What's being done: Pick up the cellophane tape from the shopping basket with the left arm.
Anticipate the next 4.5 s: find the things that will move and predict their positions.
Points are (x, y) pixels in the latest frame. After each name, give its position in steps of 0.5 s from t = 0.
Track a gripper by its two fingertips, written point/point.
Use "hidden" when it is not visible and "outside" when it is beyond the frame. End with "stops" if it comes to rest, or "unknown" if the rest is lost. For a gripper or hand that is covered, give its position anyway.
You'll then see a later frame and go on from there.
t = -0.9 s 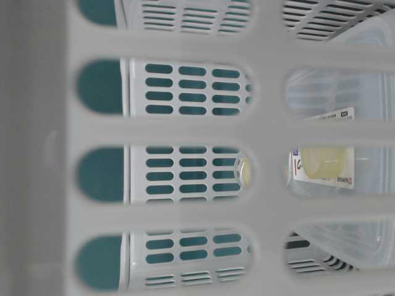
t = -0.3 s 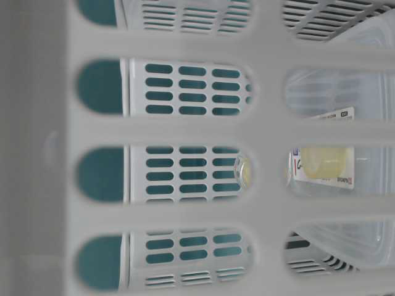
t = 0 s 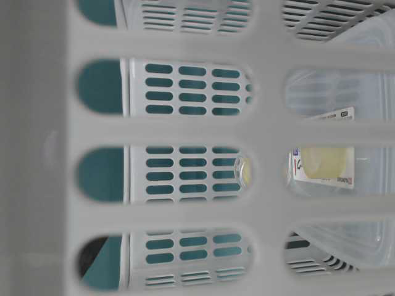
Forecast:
yellowish cellophane tape roll: (323, 155) (323, 155) (323, 155) (324, 155) (299, 150) (175, 136) (82, 142) (81, 142) (79, 143) (79, 152)
black robot gripper: (115, 221)/(99, 216) (178, 186)/(171, 177) (288, 160)/(265, 158) (345, 158)/(320, 154) (322, 151)/(311, 149) (190, 140)/(184, 137) (97, 148)/(92, 143) (96, 148)/(91, 144) (94, 149)/(89, 145) (94, 158)/(89, 154)

